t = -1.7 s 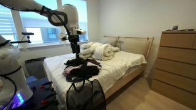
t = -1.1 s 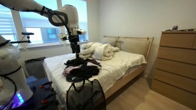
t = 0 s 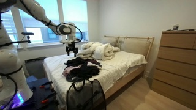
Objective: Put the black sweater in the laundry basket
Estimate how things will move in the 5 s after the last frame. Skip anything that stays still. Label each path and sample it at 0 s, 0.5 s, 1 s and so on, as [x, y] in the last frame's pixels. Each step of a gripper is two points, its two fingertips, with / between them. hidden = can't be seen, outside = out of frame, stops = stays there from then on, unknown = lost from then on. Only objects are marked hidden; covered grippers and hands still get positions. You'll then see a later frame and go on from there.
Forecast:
black sweater: [84, 71] [84, 71] [84, 71] [84, 71] [84, 71] [84, 71] [84, 71] [84, 70] [84, 68] [84, 66] [84, 61]
gripper: [75, 57]/[69, 56] [78, 58]/[71, 58] [80, 61]/[73, 60] [81, 63]/[75, 63] [82, 66]/[76, 65] [82, 69]/[76, 69] [81, 71]/[78, 71] [81, 69]/[80, 69] [81, 59]/[81, 59] [79, 49]/[78, 49] [78, 38]/[78, 38]

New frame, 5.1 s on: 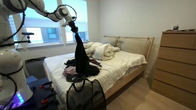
black sweater: [84, 60] [83, 56] [86, 50] [85, 46] [83, 43] [82, 48] [81, 55] [81, 59] [82, 58] [82, 57] [80, 52]
gripper: [78, 35]/[78, 35] [79, 27]/[78, 27] [80, 18]/[80, 18] [78, 9]/[78, 10] [72, 2]/[72, 3] [70, 5]/[70, 5] [72, 22]/[72, 22] [71, 29]/[70, 29] [72, 28]/[72, 28] [72, 26]/[71, 26] [63, 14]/[63, 15]

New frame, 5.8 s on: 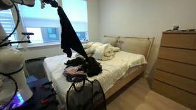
black sweater: [77, 45] [78, 50] [80, 55] [83, 60] [85, 63] [85, 64] [85, 65] [85, 66] stops
gripper: [61, 8]/[61, 8] [64, 10]/[64, 10] [77, 25]/[77, 25] [83, 36]/[82, 36] [80, 41]/[79, 41] [75, 45]/[74, 45] [71, 48]/[70, 48] [76, 47]/[72, 46] [83, 45]/[77, 45] [85, 51]/[80, 50] [86, 55]/[80, 54]

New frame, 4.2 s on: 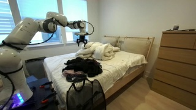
gripper: [84, 47]/[79, 47] [85, 53]/[80, 52] [87, 55]/[81, 55] [87, 58]/[81, 57] [86, 60]/[80, 60] [86, 62]/[80, 62] [85, 65]/[80, 64] [85, 66]/[81, 66] [83, 63]/[83, 63] [82, 54]/[81, 54] [76, 47]/[76, 47]

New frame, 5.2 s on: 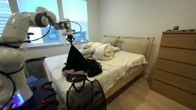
black sweater: [82, 63] [78, 63] [77, 64] [76, 66] stops
gripper: [72, 44]/[72, 44] [59, 42]/[59, 42] [48, 45]/[48, 45] [50, 48]/[50, 48] [63, 45]/[60, 45] [69, 47]/[63, 48] [67, 55]/[61, 55] [64, 61]/[58, 60] [62, 62]/[57, 62] stops

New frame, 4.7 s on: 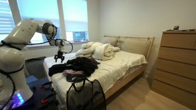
gripper: [61, 63]/[56, 62] [62, 64]/[57, 64] [63, 65]/[60, 65] [63, 64]/[60, 65] [64, 67]/[60, 68] [64, 68]/[61, 69] [64, 68]/[63, 68] [62, 66]/[62, 66] [56, 62]/[56, 62] [53, 64]/[53, 64] [53, 64]/[53, 64]

